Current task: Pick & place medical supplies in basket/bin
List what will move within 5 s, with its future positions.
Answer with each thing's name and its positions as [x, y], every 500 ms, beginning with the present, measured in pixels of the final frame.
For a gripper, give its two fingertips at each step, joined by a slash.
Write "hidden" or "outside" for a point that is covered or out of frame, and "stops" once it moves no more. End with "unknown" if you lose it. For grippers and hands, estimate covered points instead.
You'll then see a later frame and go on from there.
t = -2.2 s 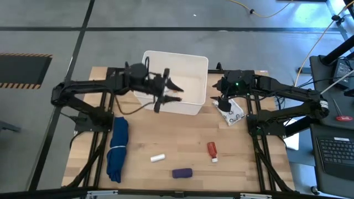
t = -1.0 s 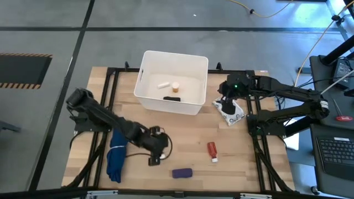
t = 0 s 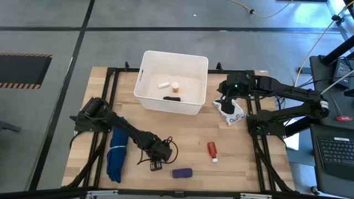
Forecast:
white gauze roll: hidden [171, 138] [181, 102] [175, 84] hidden hidden [157, 93] stops
robot's left gripper: [158, 155]/[158, 158] [171, 148]/[171, 150] [186, 96]/[186, 97] [174, 82]/[175, 84] [169, 86]/[170, 87] [168, 87]/[170, 89] [168, 84]/[171, 87] [171, 73]/[175, 77] [174, 63]/[175, 69] [159, 81]/[157, 88] [152, 89]/[150, 97]
robot's right gripper: [215, 101]/[217, 91] [215, 101]/[217, 91] [215, 101]/[217, 91] [215, 101]/[217, 91] [215, 101]/[217, 91] [215, 101]/[217, 91] [215, 101]/[217, 91] [212, 99]/[213, 88] [207, 103]/[209, 94] [212, 124]/[220, 118] [209, 157]/[218, 152]

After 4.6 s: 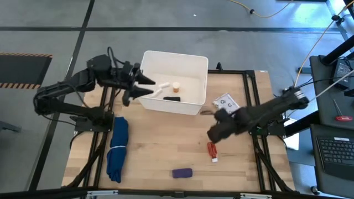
red bottle with white cap: [212, 151] hidden hidden hidden hidden [206, 153] [191, 118] [180, 83] [178, 65] [178, 83] [178, 88]
robot's left gripper: [156, 84]/[154, 91] [151, 90]/[149, 98] [151, 92]/[149, 100] [151, 93]/[149, 100] [151, 92]/[149, 100] [151, 92]/[149, 100] [144, 91]/[142, 99] [138, 89]/[135, 97] [145, 82]/[145, 90] [153, 84]/[154, 91] [156, 86]/[157, 93]
robot's right gripper: [215, 132]/[224, 127] [209, 157]/[218, 153] [211, 161]/[221, 157] [210, 164]/[219, 161] [212, 162]/[219, 160] [211, 162]/[215, 160] [192, 137]/[196, 134] [184, 79]/[188, 75] [183, 74]/[185, 71] [185, 90]/[186, 87] [184, 93]/[185, 88]

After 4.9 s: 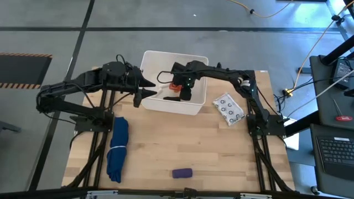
purple bandage roll: [182, 173] [182, 173] [182, 173] [182, 173] [182, 173] [182, 173] [182, 173] [182, 174] [184, 174] [187, 164] [187, 117]
robot's left gripper: [156, 86]/[157, 93] [156, 86]/[157, 93] [156, 87]/[157, 93] [160, 106]/[158, 114] [168, 133]/[163, 141] [182, 147]/[178, 155] [189, 165]/[187, 174] [182, 168]/[181, 177] [180, 169]/[179, 174] [186, 166]/[185, 171] [185, 115]/[186, 119]
robot's right gripper: [184, 93]/[185, 89] [182, 92]/[183, 87] [178, 81]/[180, 75] [189, 86]/[193, 79] [198, 113]/[202, 106] [216, 129]/[216, 120] [225, 138]/[223, 129] [225, 138]/[224, 129] [225, 137]/[224, 129] [225, 137]/[224, 129] [222, 129]/[222, 122]

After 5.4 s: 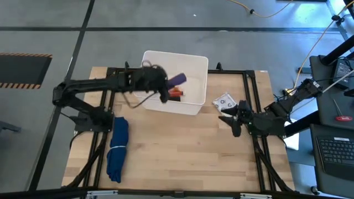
robot's left gripper: [173, 84]/[174, 87] [170, 82]/[171, 85] [170, 86]/[171, 89] [168, 84]/[170, 88] [169, 81]/[170, 87] [178, 64]/[181, 70] [188, 57]/[189, 63] [173, 70]/[173, 77] [166, 86]/[165, 92] [166, 91]/[165, 98] [166, 93]/[165, 100]
robot's right gripper: [219, 117]/[221, 111] [218, 106]/[221, 102] [218, 105]/[222, 100] [218, 105]/[222, 100] [218, 105]/[222, 100] [217, 105]/[221, 100] [222, 92]/[226, 89] [227, 97]/[233, 95] [230, 96]/[235, 94] [229, 99]/[234, 96] [228, 101]/[232, 98]

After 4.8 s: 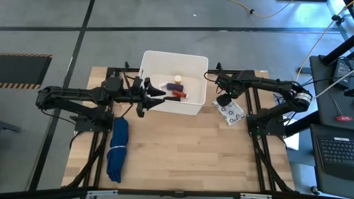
white patterned packet: [229, 109] [229, 109] [228, 116] [225, 129] [218, 142] [218, 142] [217, 142] [212, 144] [209, 146] stops
robot's left gripper: [166, 93]/[165, 100] [166, 93]/[165, 100] [167, 94]/[166, 100] [170, 96]/[170, 102] [178, 114]/[176, 121] [183, 135]/[182, 142] [198, 150]/[197, 153] [200, 151]/[200, 151] [198, 151]/[198, 151] [197, 151]/[197, 153] [197, 148]/[198, 151]
robot's right gripper: [228, 100]/[233, 97] [229, 100]/[231, 99] [233, 103]/[233, 103] [229, 117]/[229, 117] [212, 135]/[212, 135] [220, 132]/[220, 132] [229, 130]/[229, 130] [220, 141]/[220, 141] [215, 142]/[215, 141] [216, 138]/[220, 134] [213, 135]/[216, 131]

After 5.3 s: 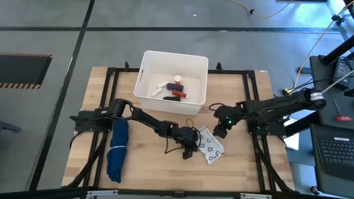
white patterned packet: [209, 145] [209, 145] [208, 145] [207, 145] [205, 145] [204, 144] [200, 135] [192, 112] [181, 56] [177, 63] [181, 67]
robot's left gripper: [198, 148]/[198, 150] [197, 148]/[198, 151] [197, 149]/[197, 152] [197, 147]/[197, 150] [197, 147]/[197, 150] [194, 148]/[193, 153] [184, 147]/[183, 153] [176, 124]/[176, 132] [170, 118]/[171, 126] [156, 114]/[158, 122] [156, 111]/[158, 118]
robot's right gripper: [213, 135]/[217, 129] [214, 141]/[220, 135] [211, 142]/[216, 139] [209, 143]/[212, 141] [209, 142]/[211, 141] [208, 142]/[209, 140] [207, 139]/[208, 135] [202, 114]/[202, 108] [191, 63]/[194, 56] [181, 66]/[183, 61] [186, 73]/[187, 68]

